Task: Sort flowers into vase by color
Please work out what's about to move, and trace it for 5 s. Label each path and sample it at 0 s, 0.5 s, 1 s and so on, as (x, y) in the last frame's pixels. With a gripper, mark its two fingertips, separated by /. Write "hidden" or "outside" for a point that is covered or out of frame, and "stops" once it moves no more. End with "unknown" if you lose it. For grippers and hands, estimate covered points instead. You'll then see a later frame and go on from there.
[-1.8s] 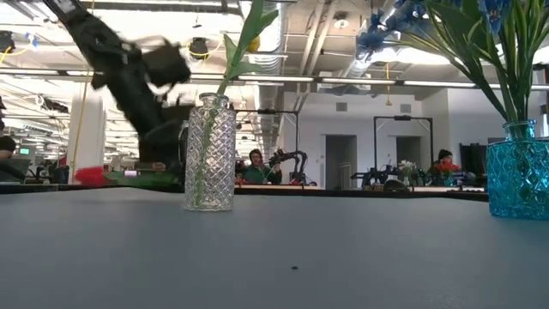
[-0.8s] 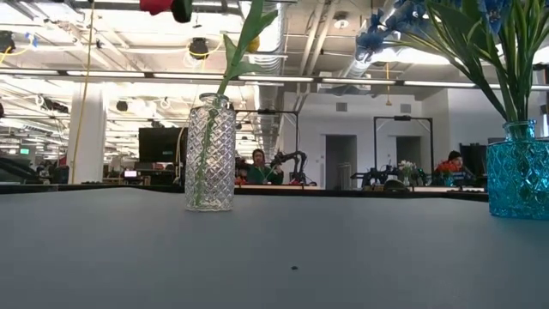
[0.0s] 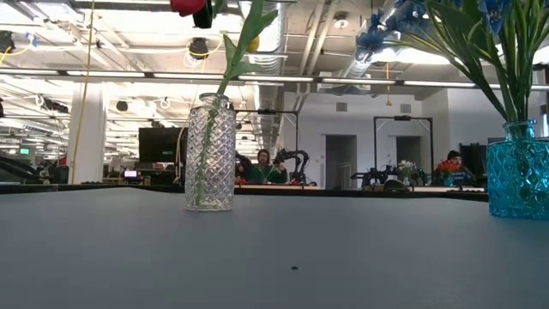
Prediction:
red tulip: (192, 7) (189, 3) hidden hidden hidden hidden hidden hidden hidden hidden (216, 41)

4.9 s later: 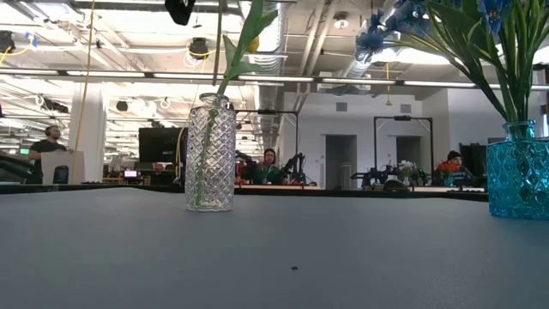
red tulip: (218, 36) (210, 59) (211, 77) (222, 88) stops
robot's left gripper: outside (222, 16)/(222, 16) (213, 58)/(212, 56) (190, 77)/(183, 68) (155, 107)/(148, 100) (150, 114)/(142, 107) (154, 110)/(147, 103) (154, 110)/(146, 103) (138, 110)/(128, 99) (114, 105)/(101, 87) (100, 5)/outside

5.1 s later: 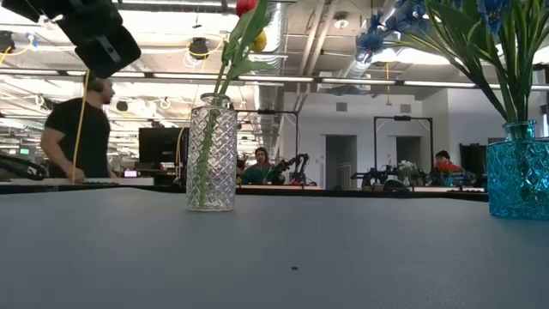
red tulip: hidden hidden hidden hidden hidden hidden hidden hidden (328, 33) (287, 165) (266, 232)
robot's left gripper: (104, 5)/outside (124, 21)/outside (148, 6)/outside outside outside outside outside outside outside outside (164, 12)/(164, 12)
robot's right gripper: outside outside outside outside outside outside outside outside outside (362, 26)/(353, 23) outside/(386, 1)

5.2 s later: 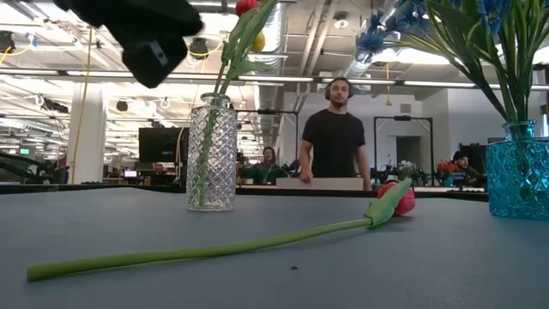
red tulip: (266, 232) (266, 232) (287, 224) (309, 215) (272, 161) (221, 96) (170, 31) hidden hidden hidden hidden
robot's left gripper: (197, 26)/(197, 24) (290, 141)/(296, 123) (326, 252)/(358, 266) (299, 255)/(299, 255) (215, 72)/(215, 72) outside outside outside outside outside outside

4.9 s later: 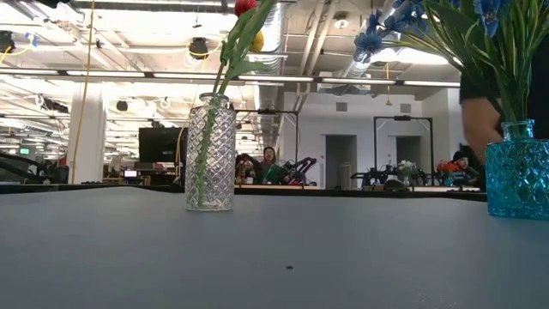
red tulip: (222, 88) (222, 88) (222, 88) (222, 88) (222, 88) (222, 88) (224, 88) (227, 88) (239, 91) (236, 91) (231, 89)
red tulip: hidden hidden hidden hidden (205, 26) (206, 37) (212, 46) (208, 53) (223, 72) (228, 84) (228, 87)
robot's left gripper: outside outside outside outside outside outside outside outside (233, 50)/(233, 50) (234, 65)/(235, 64) (215, 79)/(215, 72)

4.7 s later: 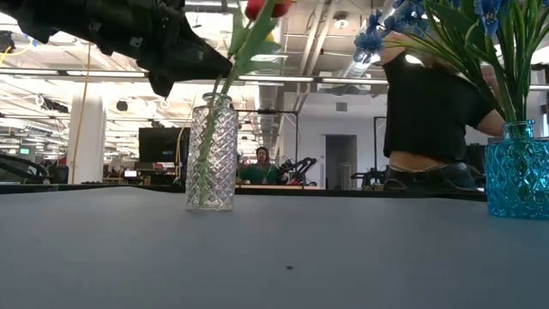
robot's left gripper: (229, 71)/(230, 67) (201, 72)/(200, 63) (169, 39)/(165, 26) (161, 39)/(156, 30) (163, 44)/(163, 44) (151, 38)/(151, 38) (145, 65)/(145, 65) (150, 88)/(150, 88) stops
robot's right gripper: outside outside outside outside (389, 55)/(389, 55) (407, 93)/(407, 93) (415, 119)/(415, 119) (415, 136)/(416, 137) stops

